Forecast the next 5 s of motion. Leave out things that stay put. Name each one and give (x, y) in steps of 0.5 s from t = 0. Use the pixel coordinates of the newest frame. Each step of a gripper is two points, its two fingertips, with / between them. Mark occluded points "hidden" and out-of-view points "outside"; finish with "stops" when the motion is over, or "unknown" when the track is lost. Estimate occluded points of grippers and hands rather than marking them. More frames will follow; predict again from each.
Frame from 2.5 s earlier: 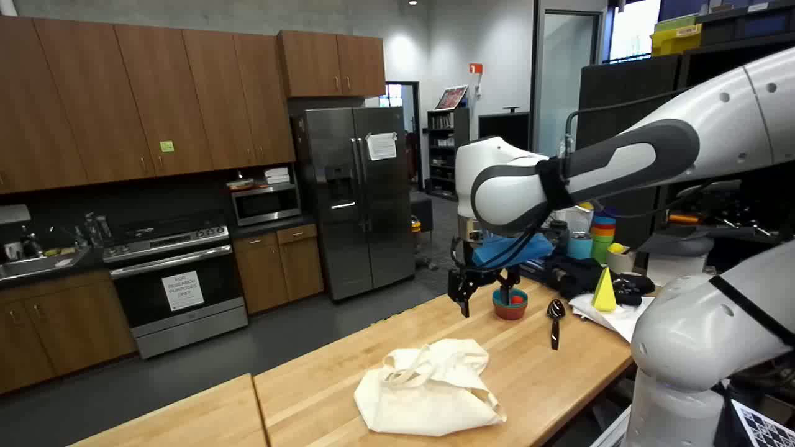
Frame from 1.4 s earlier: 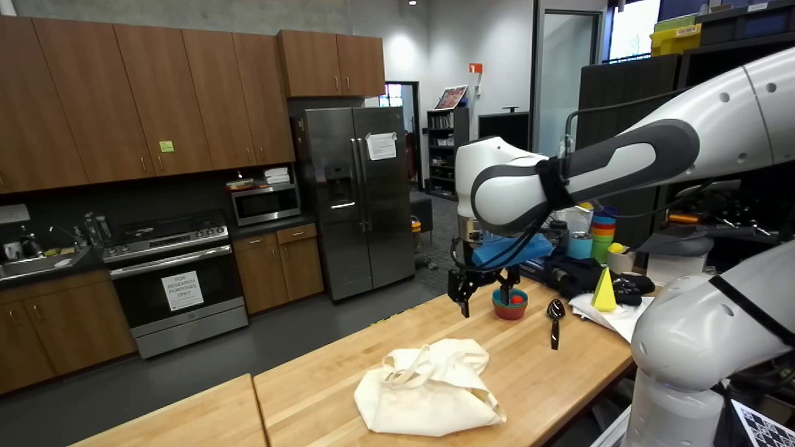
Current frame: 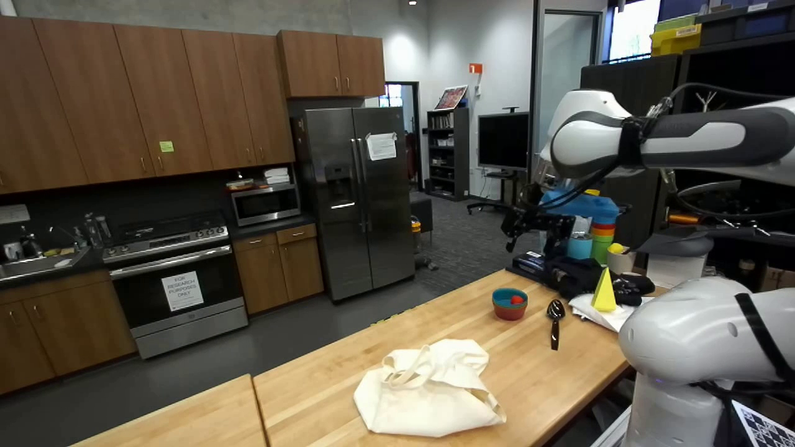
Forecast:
gripper: (545, 254)/(511, 251) (558, 252)/(527, 247) (555, 250)/(523, 246) (547, 242)/(517, 239) (544, 237)/(515, 234) (543, 237)/(514, 235) (541, 239)/(513, 237) (541, 238)/(513, 237) (542, 242)/(513, 240) (534, 244)/(507, 242) (525, 250)/(500, 251)

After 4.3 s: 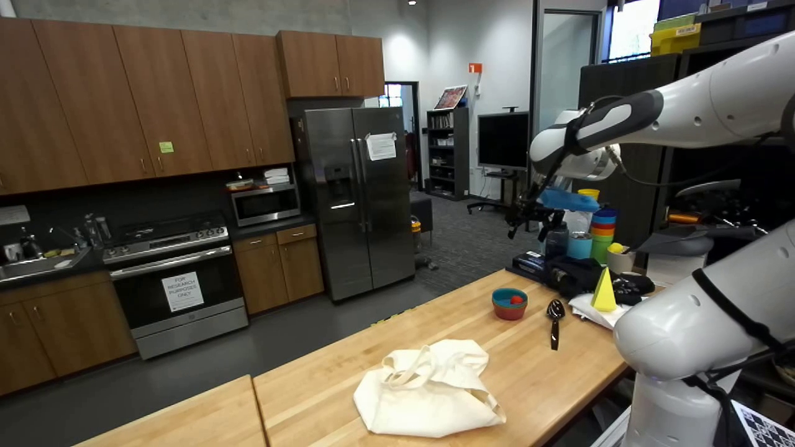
gripper: (538, 242)/(511, 240) (527, 249)/(502, 249) (520, 250)/(497, 253) (513, 264)/(491, 268) (510, 275)/(488, 280) (511, 279)/(490, 285) (512, 279)/(490, 284) (513, 274)/(491, 280) (502, 277)/(482, 282) (496, 282)/(476, 286) (504, 294)/(483, 297)

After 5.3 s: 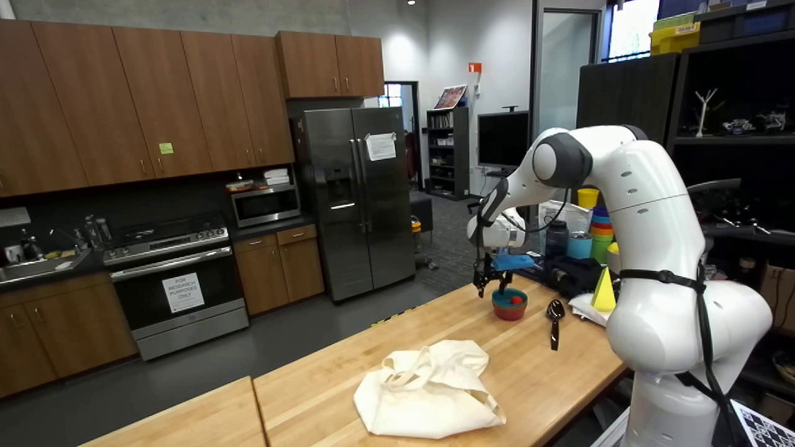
blue bowl: (509, 302) (507, 301) (506, 295) (507, 294) (509, 293) (514, 294) (514, 291) (513, 278) (506, 269) (484, 272) (455, 280)
red toy strawberry: (515, 300) (513, 299) (509, 293) (508, 291) (514, 291) (520, 294) (520, 290) (519, 276) (512, 267) (490, 269) (460, 277)
gripper: (501, 294)/(482, 297) (494, 295)/(487, 296) (493, 295)/(492, 295) (494, 293)/(493, 293) (497, 291)/(496, 291) (504, 290)/(502, 290) (505, 286)/(504, 287) (504, 270)/(503, 270) (499, 264)/(498, 265) (478, 267)/(477, 268) (451, 276)/(451, 277)

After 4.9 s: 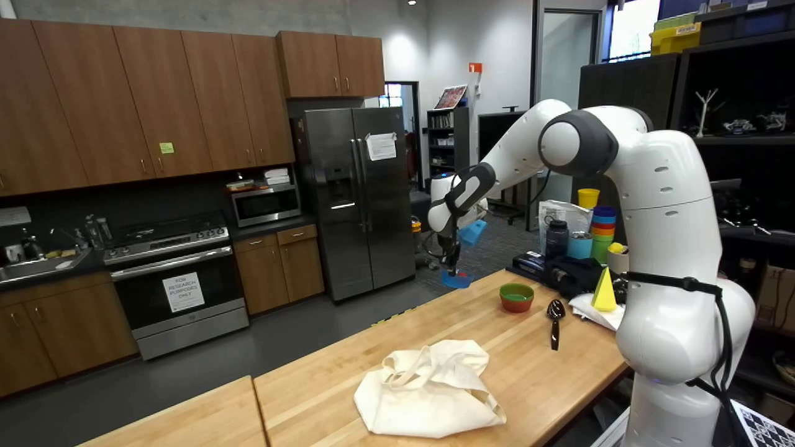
blue bowl: (456, 279) (448, 287) (433, 295) (431, 307) (437, 308) (441, 310) (441, 315) stops
red toy strawberry: (461, 276) (453, 282) hidden hidden hidden hidden (443, 313) (441, 316) (438, 320) stops
gripper: (453, 275)/(453, 276) (447, 282)/(446, 283) (431, 291)/(431, 291) (434, 300)/(434, 301) (439, 303)/(439, 304) (443, 301)/(444, 302) (443, 296)/(444, 298) (444, 290)/(446, 299) (449, 269)/(448, 284) (464, 262)/(459, 277) (468, 265)/(461, 280)

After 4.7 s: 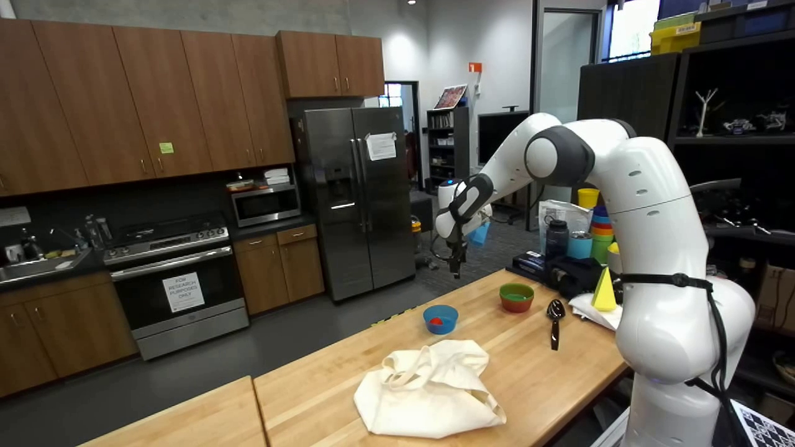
gripper: (464, 263)/(458, 278) (473, 276)/(462, 291) (476, 288)/(462, 302) (471, 285)/(455, 297) (477, 307)/(456, 313) (515, 329)/(489, 330) (545, 339)/(516, 336) (569, 335)/(540, 328) (569, 334)/(540, 327) (573, 333)/(544, 326) (574, 322)/(546, 316)

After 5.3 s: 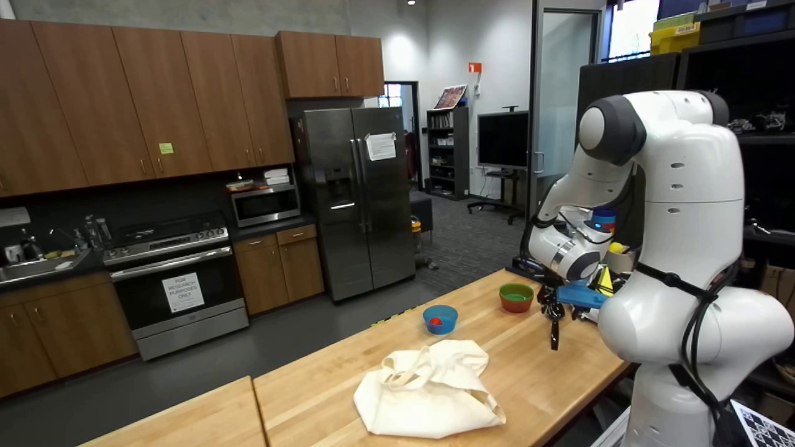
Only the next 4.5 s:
gripper: (571, 319)/(543, 313) (575, 324)/(547, 318) (575, 327)/(557, 324) (564, 324)/(564, 324) (564, 324)/(559, 323) (560, 318)/(541, 315) (569, 329)/(541, 324) (570, 325)/(542, 323) (556, 305)/(530, 306) (555, 301)/(528, 302)

